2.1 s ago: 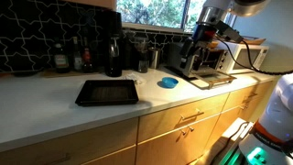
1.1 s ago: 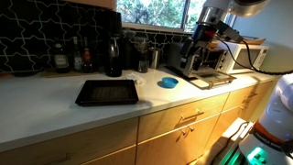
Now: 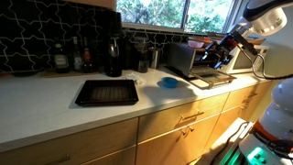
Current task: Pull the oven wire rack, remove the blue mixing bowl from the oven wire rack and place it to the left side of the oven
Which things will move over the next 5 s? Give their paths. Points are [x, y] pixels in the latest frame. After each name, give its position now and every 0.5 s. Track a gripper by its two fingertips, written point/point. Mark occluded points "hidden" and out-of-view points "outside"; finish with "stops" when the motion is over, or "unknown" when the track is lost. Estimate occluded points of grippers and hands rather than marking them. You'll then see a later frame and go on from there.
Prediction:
gripper: [214, 69]/[204, 61] [215, 68]/[205, 60] [216, 68]/[206, 59] [216, 69]/[210, 58] [213, 67]/[211, 56] [211, 68]/[210, 57] [211, 68]/[210, 57] [211, 66]/[211, 55] [209, 65]/[210, 56] [208, 65]/[208, 58] [207, 63]/[207, 61]

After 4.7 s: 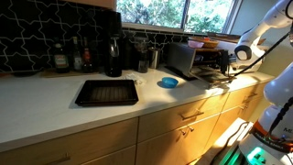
dark blue mixing bowl: [198, 58] [198, 58] [198, 58] [198, 58] [200, 58] [201, 59] [203, 59] stops
oven wire rack: [200, 64] [200, 64] [200, 64] [200, 64] [201, 64] [203, 65] [205, 66] stops
gripper: [207, 64]/[207, 60] [207, 63]/[207, 61] [207, 62]/[207, 61] [208, 62]/[208, 62] [209, 63]/[209, 62] [212, 64]/[212, 63] [214, 65]/[214, 64] [216, 66]/[216, 65] [217, 67]/[218, 65] [222, 73]/[222, 64] [226, 73]/[226, 63]

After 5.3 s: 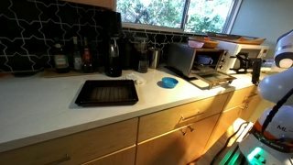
gripper: [229, 69]/[229, 58] [230, 57]/[229, 47] [228, 51]/[224, 43] [226, 53]/[221, 46] [223, 58]/[216, 55] [222, 60]/[216, 60] [219, 58]/[213, 59] [217, 60]/[213, 60] [215, 60]/[213, 61] [213, 60]/[210, 61] [211, 62]/[210, 62]

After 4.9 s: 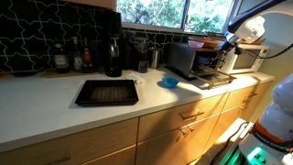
dark blue mixing bowl: [204, 60] [205, 59] [208, 59] [209, 57] [207, 51] [195, 44] [187, 37] [181, 42] [176, 49] [170, 56] [170, 59]
gripper: [211, 62]/[210, 62] [212, 61]/[211, 62] [216, 61]/[215, 61] [220, 60]/[220, 61] [218, 54]/[218, 55] [205, 47]/[205, 48] [196, 41]/[196, 41] [194, 44]/[194, 44] [185, 54]/[185, 54] [179, 57]/[178, 58] [178, 60]/[177, 61]

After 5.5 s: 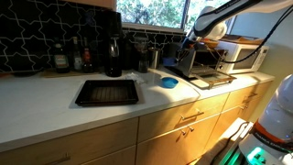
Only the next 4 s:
dark blue mixing bowl: [169, 62] [169, 62] [169, 64] [167, 67] [165, 70] [164, 72] stops
gripper: [178, 63]/[176, 63] [178, 63]/[176, 63] [177, 64]/[175, 64] [175, 68]/[173, 68] [172, 70]/[170, 70] [170, 73]/[169, 73] [172, 72]/[167, 73] [178, 70]/[169, 71] [188, 68]/[178, 68]

